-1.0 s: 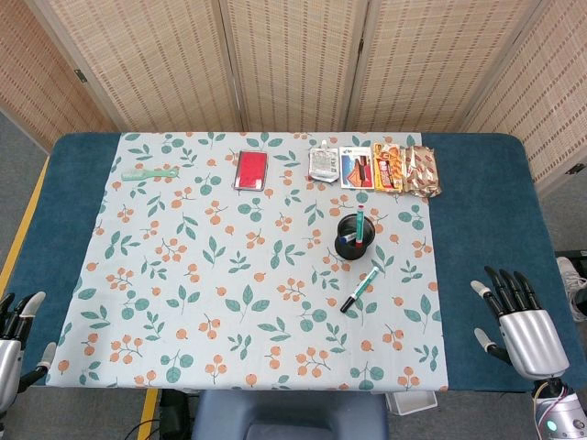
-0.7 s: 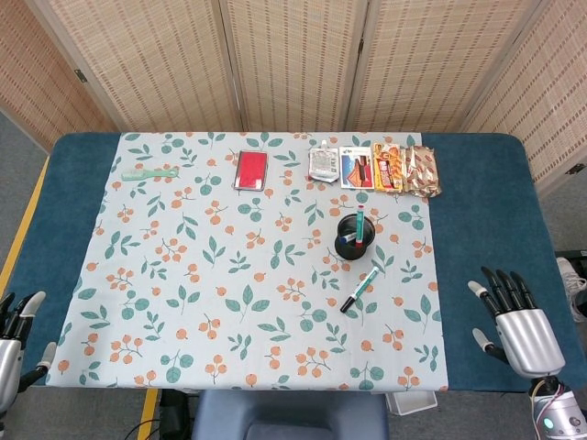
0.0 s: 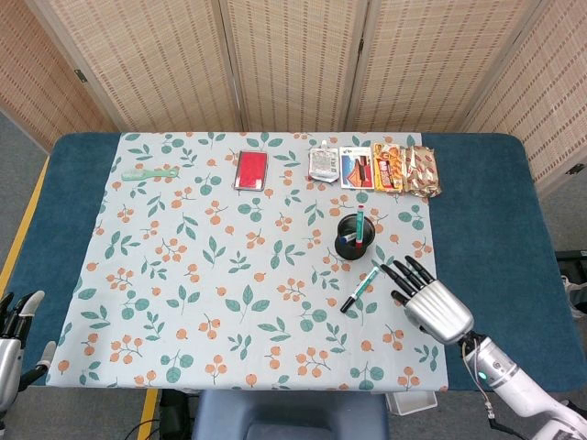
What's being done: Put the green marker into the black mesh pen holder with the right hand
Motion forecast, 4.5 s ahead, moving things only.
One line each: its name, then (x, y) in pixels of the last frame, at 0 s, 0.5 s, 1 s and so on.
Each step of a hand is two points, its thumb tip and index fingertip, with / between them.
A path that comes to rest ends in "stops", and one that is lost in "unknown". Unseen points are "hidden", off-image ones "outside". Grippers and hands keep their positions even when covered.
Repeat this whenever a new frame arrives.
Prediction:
green marker with black cap: (360, 290) (360, 290) (360, 290) (360, 289) (360, 288) (353, 283) (348, 265) (355, 232) (370, 228) (357, 230)
left robot hand: (52, 343)/(41, 292) (47, 343)/(34, 292) (39, 344)/(24, 292) (38, 344)/(22, 292) (37, 344)/(20, 292) (35, 342)/(18, 291) (43, 342)/(29, 291) stops
right robot hand: (410, 323)/(396, 302) (371, 308)/(358, 298) (357, 299)/(344, 293) (356, 296)/(346, 291) (355, 293)/(348, 290) (352, 287)/(345, 282) (349, 269)/(341, 260) (357, 236)/(354, 225) (372, 233)/(370, 225) (362, 237)/(376, 188)

